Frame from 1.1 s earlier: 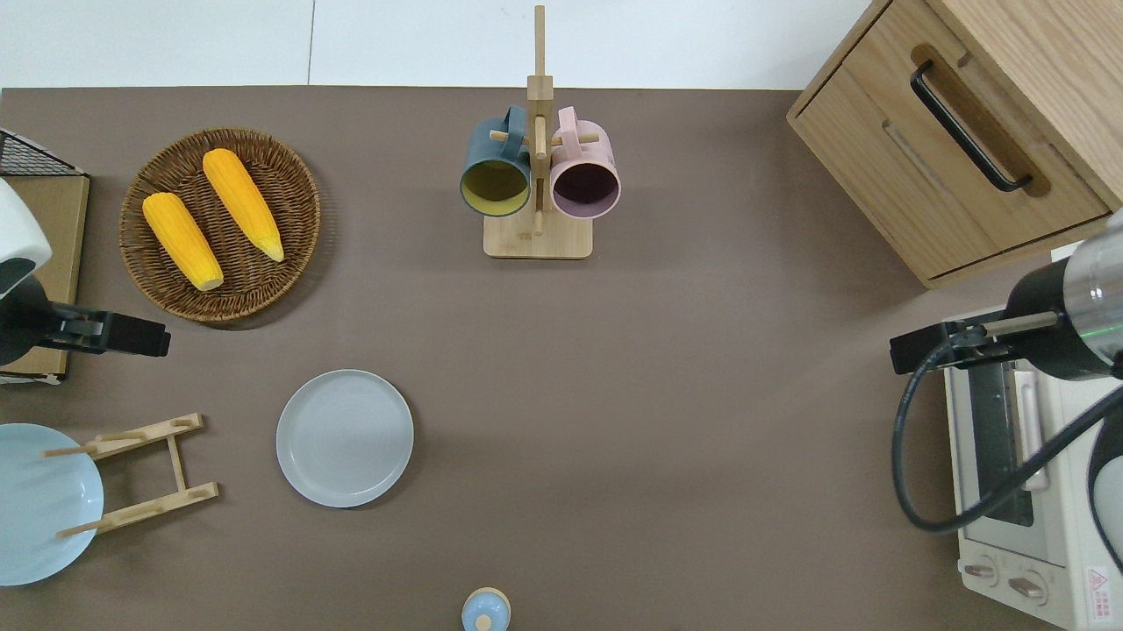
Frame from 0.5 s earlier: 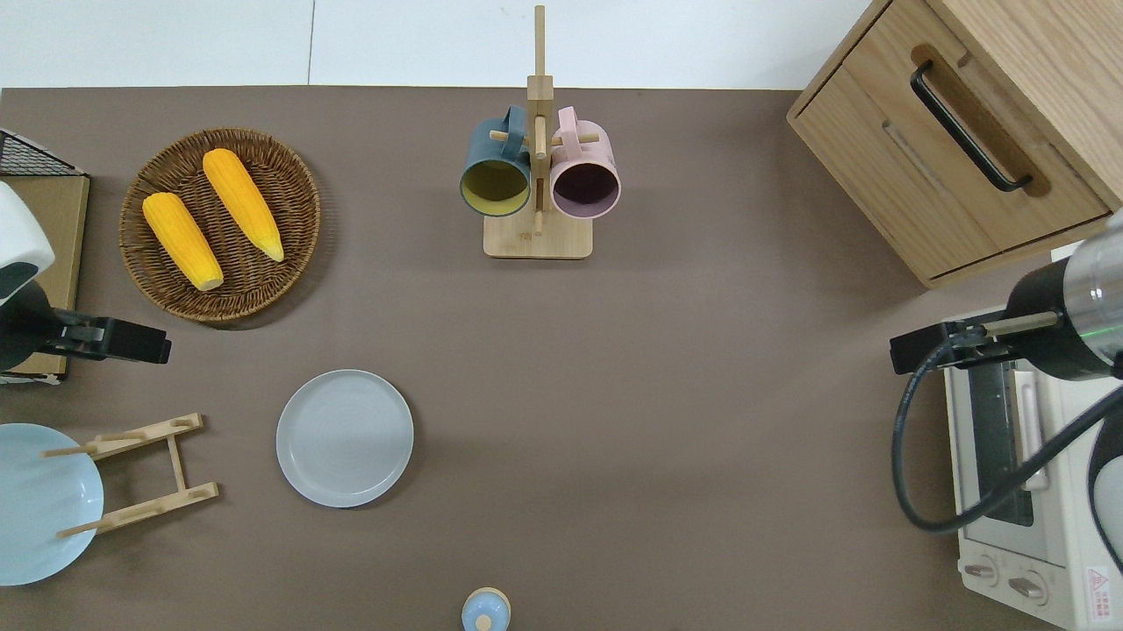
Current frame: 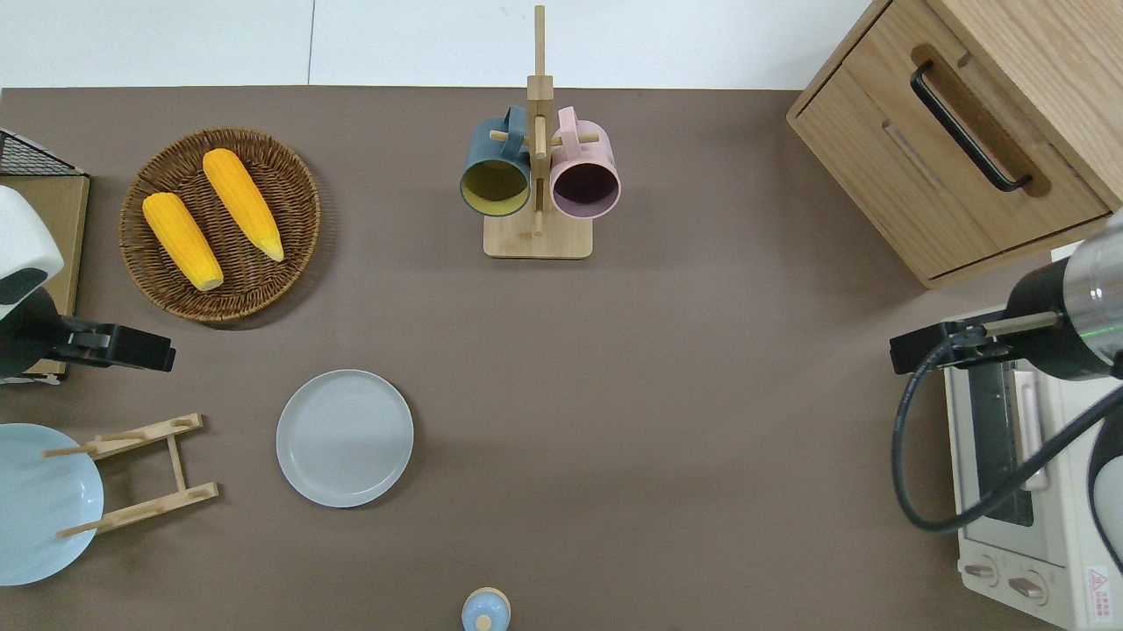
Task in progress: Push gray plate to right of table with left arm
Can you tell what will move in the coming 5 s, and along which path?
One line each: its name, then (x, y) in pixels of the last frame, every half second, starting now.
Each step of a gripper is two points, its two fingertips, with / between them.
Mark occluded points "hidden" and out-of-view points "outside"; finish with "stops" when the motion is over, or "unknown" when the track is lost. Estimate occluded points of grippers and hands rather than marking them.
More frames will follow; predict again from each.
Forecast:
gray plate: (346, 438) (346, 438) (346, 438) (346, 438) (346, 438) (346, 438) (346, 438) (346, 438) (364, 439) (415, 435) (491, 432)
robot's left gripper: (167, 362)/(77, 353) (190, 386)/(105, 378) (232, 421)/(154, 416) (275, 442)/(206, 440) (298, 448)/(234, 447) (308, 446)/(246, 445) (297, 445)/(270, 444) (292, 443)/(281, 443) (295, 439)/(292, 439) (354, 439)/(352, 439) (441, 435)/(439, 435)

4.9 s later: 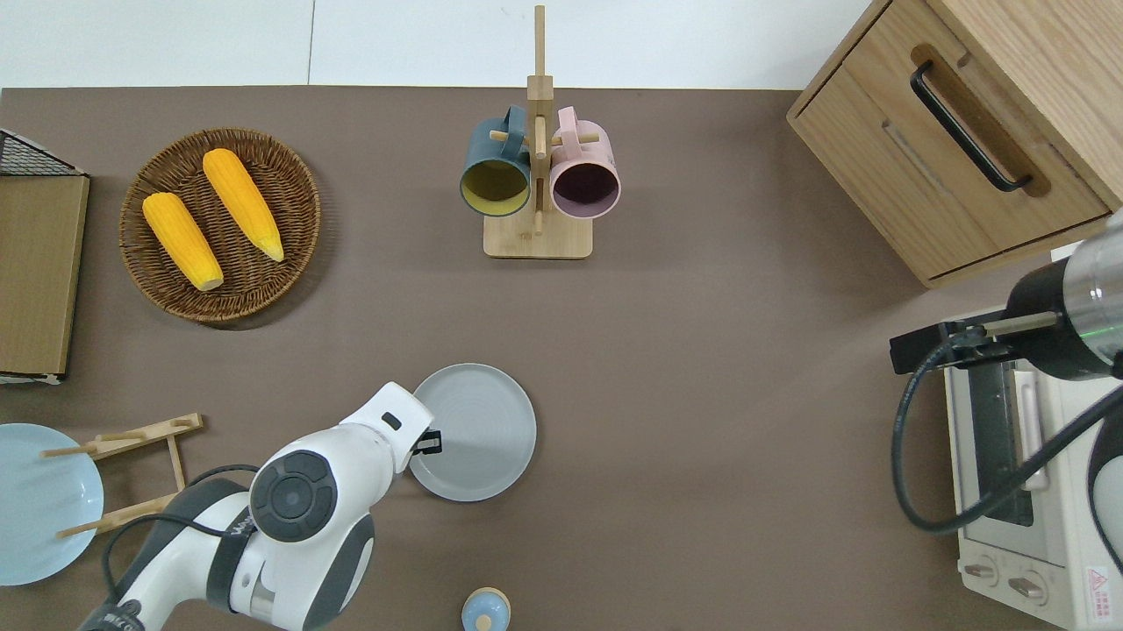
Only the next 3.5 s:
gray plate: (469, 431) (552, 436) (635, 441) (691, 437) (720, 435) stops
robot's left gripper: (415, 436)/(413, 436) (508, 439)/(507, 440) (579, 451)/(578, 451) (633, 450)/(631, 450) (665, 449)/(662, 449) (671, 418)/(610, 435) (562, 374)/(493, 381) (385, 364)/(307, 359)

